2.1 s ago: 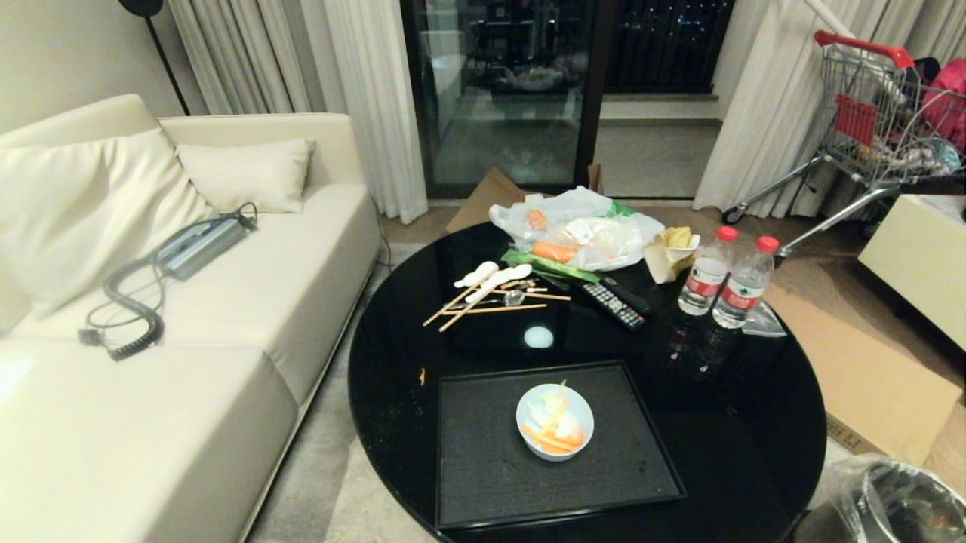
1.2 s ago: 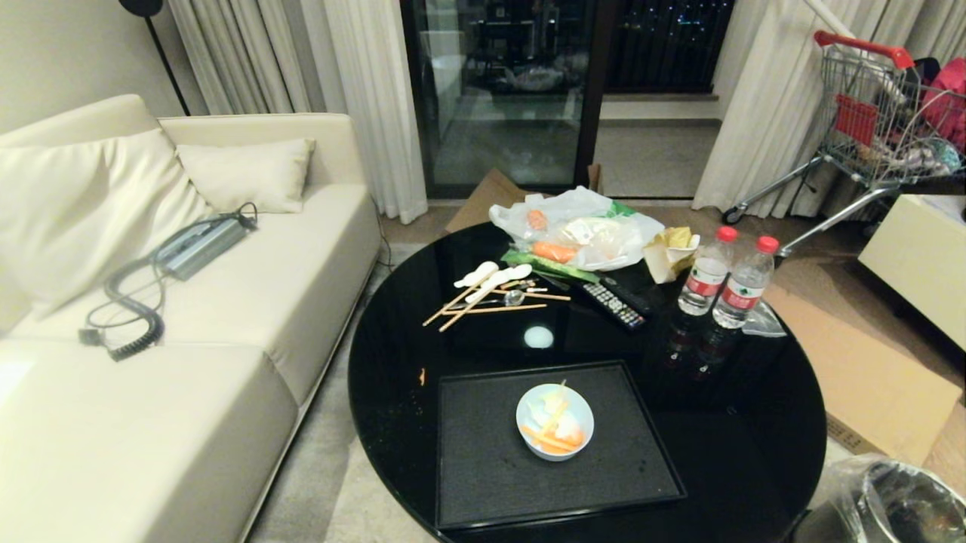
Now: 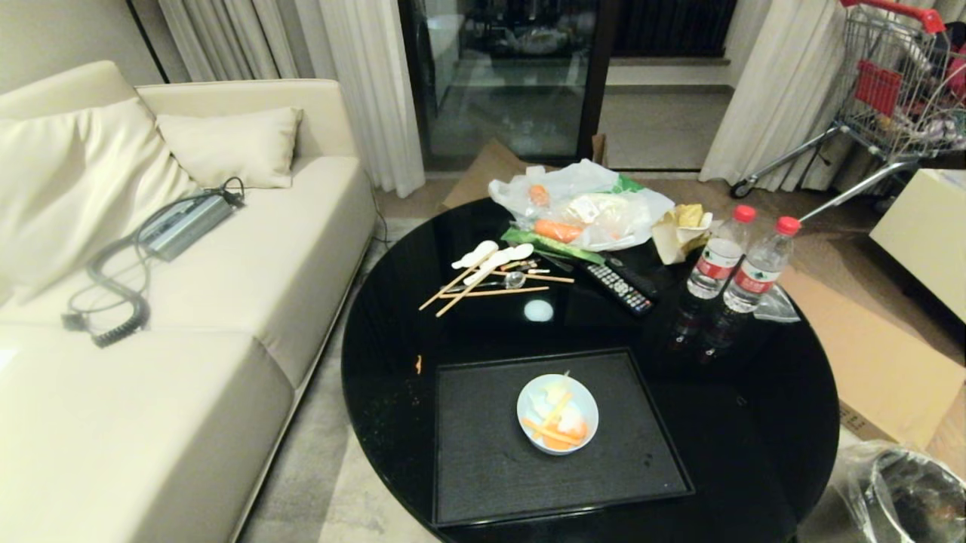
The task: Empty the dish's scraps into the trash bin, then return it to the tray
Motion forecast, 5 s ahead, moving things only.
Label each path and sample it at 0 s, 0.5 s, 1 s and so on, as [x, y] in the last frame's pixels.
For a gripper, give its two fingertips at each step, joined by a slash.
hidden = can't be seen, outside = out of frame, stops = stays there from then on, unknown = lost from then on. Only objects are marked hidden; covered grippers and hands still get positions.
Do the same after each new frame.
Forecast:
robot's right gripper: outside outside outside outside outside [924, 512]/[926, 510] [749, 437]/[749, 436] [643, 440]/[644, 439] [632, 444]/[656, 416] [608, 443]/[647, 400] [584, 412]/[631, 372]

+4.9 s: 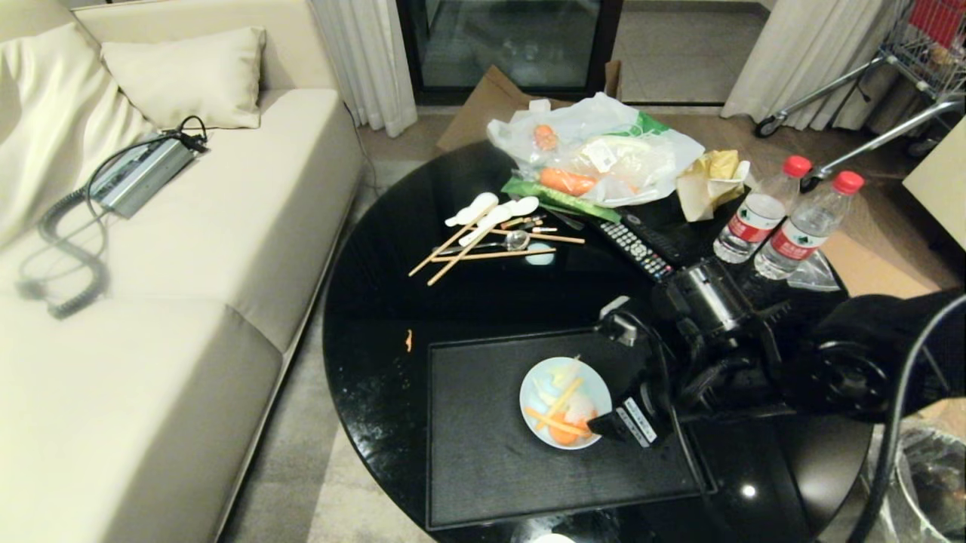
light blue bowl with vegetable scraps: [565, 403] [565, 403] [565, 403] [565, 403] [567, 401] [573, 396] [580, 392] [591, 387] [633, 387] [707, 407] [792, 439]
robot's right gripper: [588, 425]/[633, 383] [583, 394]/[633, 357] [594, 393]/[645, 359] [583, 390]/[634, 355] [581, 388]/[632, 355] [600, 384]/[618, 372] [610, 379]/[611, 378] [617, 377]/[618, 376] [660, 373]/[661, 373] [725, 379]/[726, 379] [830, 433]/[832, 433]

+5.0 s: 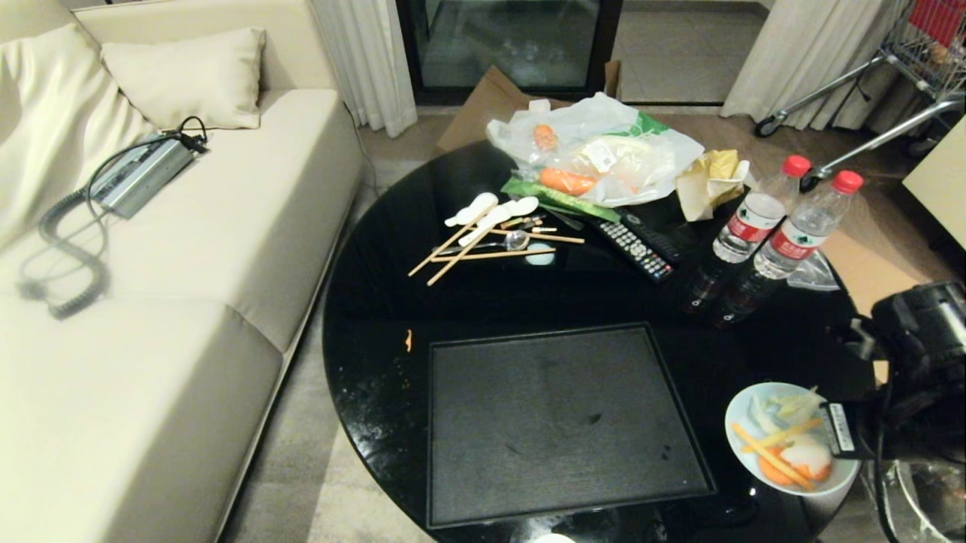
light blue bowl with vegetable scraps: [792, 439] [831, 477] [859, 506] [860, 508] [862, 511] [862, 516] [863, 519] [863, 523] stops
robot's right gripper: [830, 433]/[832, 433] [897, 493]/[900, 494] [911, 535]/[914, 536] [913, 531]/[916, 532] [915, 537]/[918, 538] [916, 541]/[919, 541] outside outside stops

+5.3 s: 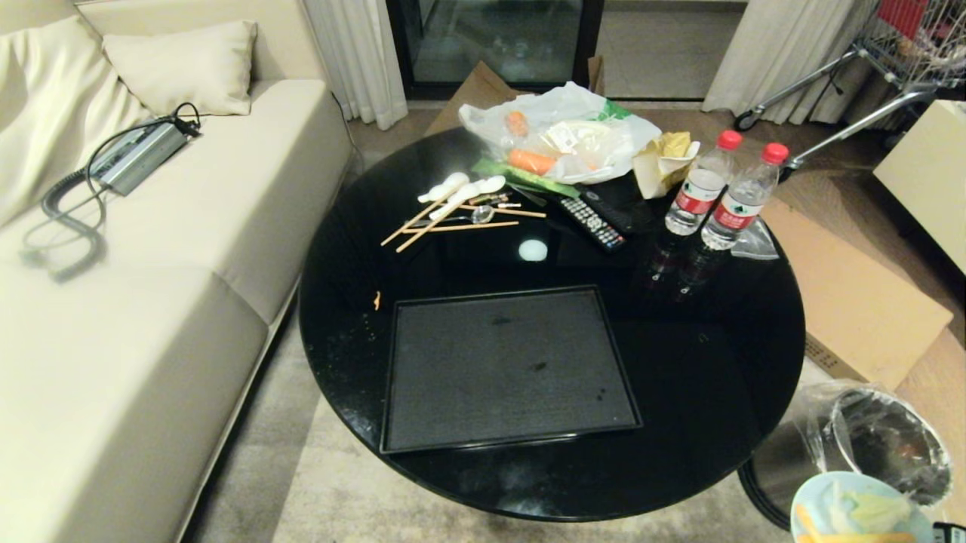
light blue bowl with vegetable scraps: [863, 532] [863, 535] [863, 538] [863, 540] [863, 540] [864, 538] [869, 530] [871, 514] [871, 501] stops
robot's right gripper: outside outside outside outside outside outside outside [926, 535]/[928, 536] [923, 521]/[926, 522] stops

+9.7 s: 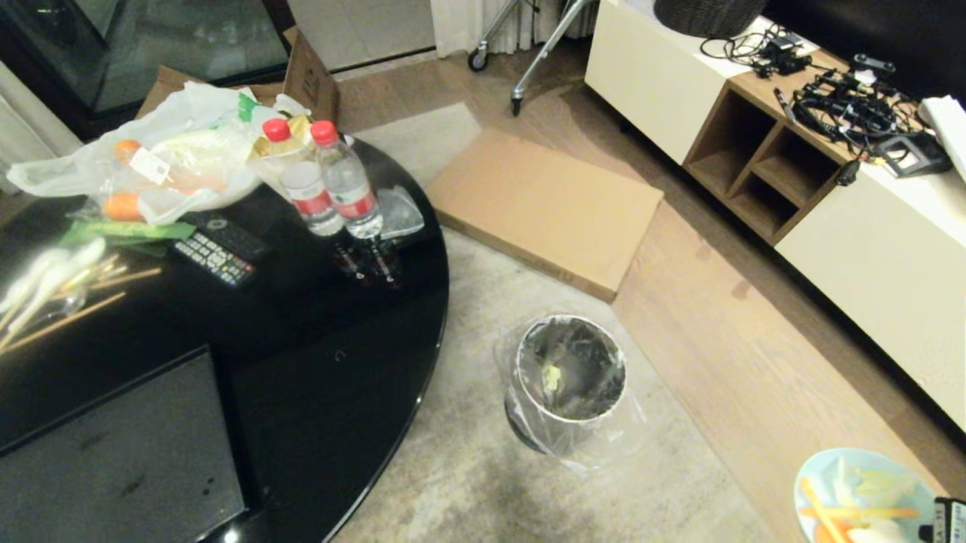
light blue bowl with vegetable scraps: [869, 510] [868, 508] [868, 504] [867, 496] [857, 460] [832, 411] [769, 357] [713, 305] [670, 265] [659, 256] [645, 253]
robot's right gripper: [924, 534]/[926, 535] [924, 533]/[927, 534] [923, 530]/[926, 531] [922, 524]/[925, 525] [908, 468]/[911, 469] [880, 417]/[882, 418] [817, 361]/[820, 361] [749, 298]/[751, 298] [710, 258]/[711, 258] [698, 247]/[699, 247] [678, 247]/[680, 247]

